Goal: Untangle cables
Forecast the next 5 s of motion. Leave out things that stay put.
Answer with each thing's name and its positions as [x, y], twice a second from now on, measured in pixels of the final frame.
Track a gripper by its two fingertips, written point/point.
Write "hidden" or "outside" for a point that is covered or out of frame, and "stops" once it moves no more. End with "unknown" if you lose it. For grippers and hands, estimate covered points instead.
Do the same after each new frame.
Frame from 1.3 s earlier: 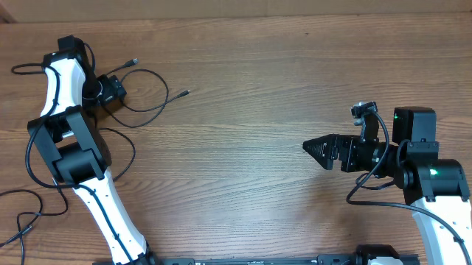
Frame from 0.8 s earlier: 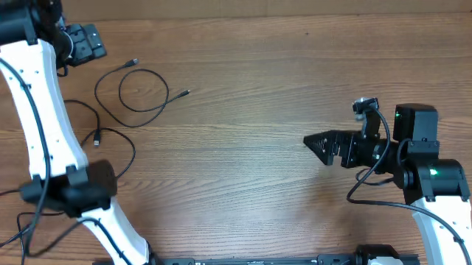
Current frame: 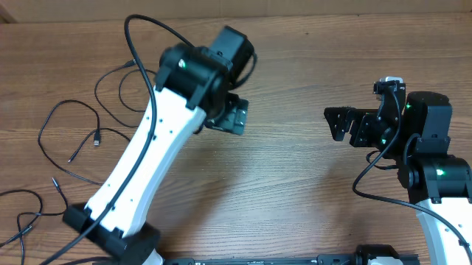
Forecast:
robot's left gripper: [188, 115]/[231, 122] [217, 123]/[261, 137] [213, 111]/[258, 126] [171, 106]/[214, 125] [131, 130]/[178, 141] [133, 154]/[173, 157] stops
robot's right gripper: [328, 111]/[363, 112] [328, 111]/[364, 112] [328, 111]/[364, 112] [328, 111]/[364, 112] [329, 111]/[364, 112] [329, 111]/[364, 112] [329, 111]/[364, 112] [328, 111]/[364, 112] [326, 119]/[361, 119] [326, 130]/[362, 121] [325, 145]/[361, 135]

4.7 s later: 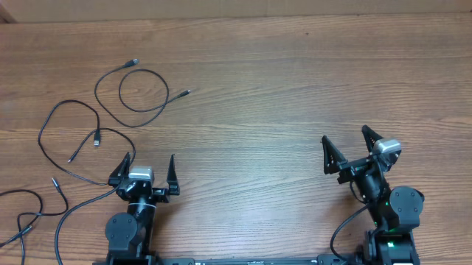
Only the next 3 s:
robot's right gripper: [326, 136]/[362, 126] [324, 149]/[359, 142] [330, 152]/[366, 146] [335, 150]/[373, 145] stops

